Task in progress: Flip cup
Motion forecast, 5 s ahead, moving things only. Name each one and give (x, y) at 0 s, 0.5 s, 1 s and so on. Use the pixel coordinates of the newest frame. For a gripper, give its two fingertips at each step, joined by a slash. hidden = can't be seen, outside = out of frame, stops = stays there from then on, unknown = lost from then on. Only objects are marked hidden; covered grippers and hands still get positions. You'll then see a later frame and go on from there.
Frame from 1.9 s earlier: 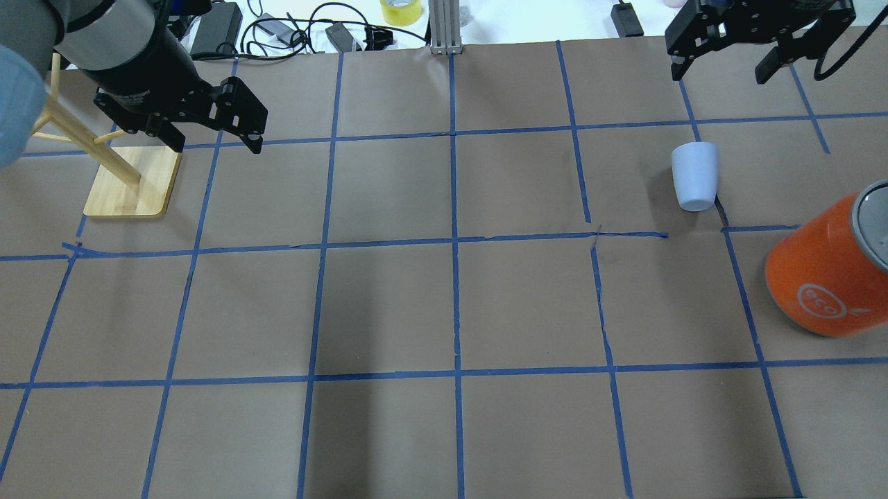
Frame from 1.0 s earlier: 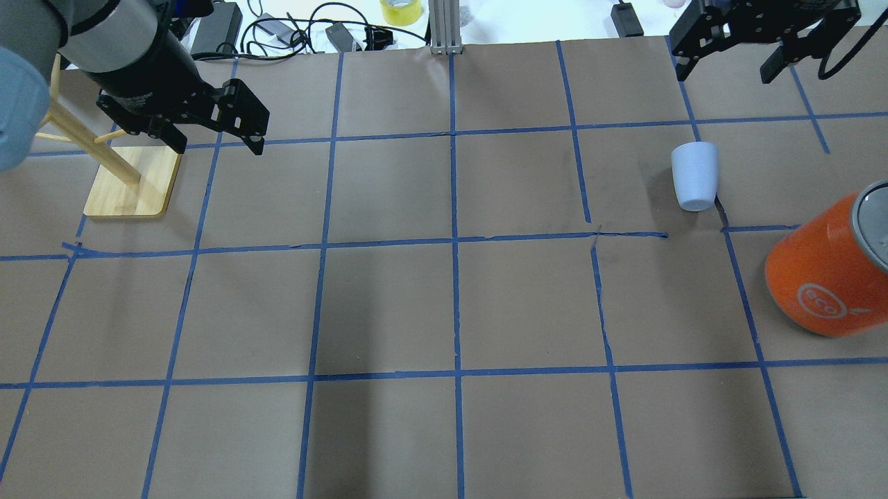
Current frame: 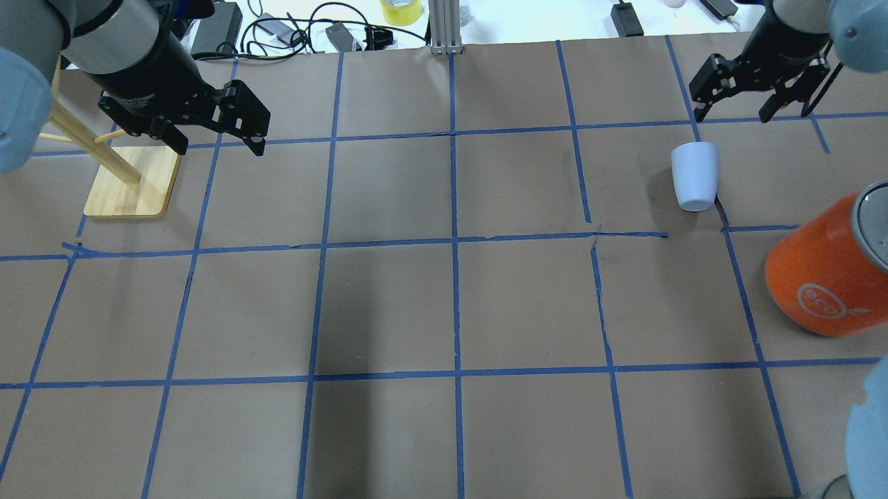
light blue cup: (695, 176) (695, 176) (697, 177) (661, 166) (581, 153) (488, 168) (434, 194) (417, 211) (414, 217) stops
robot's left gripper: (189, 150)/(259, 149) (189, 150)/(259, 149) (189, 150)/(260, 150) (190, 151)/(260, 150) (189, 150)/(260, 150) (190, 151)/(260, 151) (190, 151)/(260, 150) (190, 151)/(260, 151) (190, 151)/(260, 150) (190, 153)/(259, 152) (253, 167)/(308, 155)
robot's right gripper: (700, 117)/(761, 118) (690, 164)/(742, 163) (680, 175)/(728, 176) (670, 171)/(709, 170) (563, 156)/(600, 142) (463, 182)/(490, 153) (425, 210)/(428, 170) (425, 231)/(416, 193) (430, 227)/(420, 180) (486, 179)/(483, 119) (610, 145)/(627, 75)

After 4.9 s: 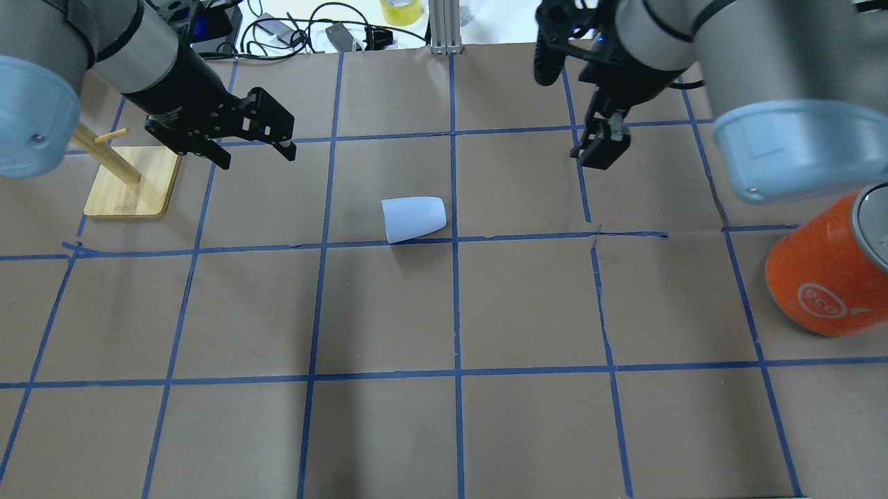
light blue cup: (413, 218) (413, 218) (413, 218) (413, 218) (413, 218) (413, 218) (412, 215) (407, 199) (365, 176) (295, 159) (250, 159)
robot's left gripper: (229, 163)/(290, 155) (305, 177)/(349, 161) (353, 196)/(386, 175) (370, 214)/(399, 192) (381, 222)/(407, 196) (399, 223)/(421, 196) (403, 205)/(418, 186) (412, 183)/(414, 180) (376, 156)/(379, 154) (301, 141)/(304, 140) (262, 147)/(265, 148)
robot's right gripper: (573, 153)/(582, 84) (676, 134)/(712, 74) (702, 115)/(768, 79) (672, 108)/(753, 97) (637, 111)/(721, 114) stops

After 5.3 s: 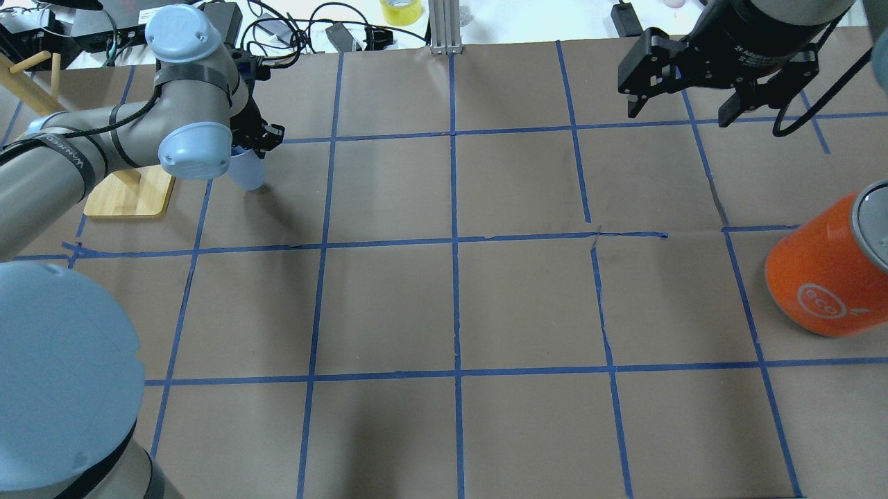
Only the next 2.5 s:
robot's left gripper: (259, 154)/(262, 154) (255, 156)/(269, 157) (236, 137)/(282, 139) (258, 119)/(321, 117) (182, 115)/(259, 107) (166, 129)/(242, 120)

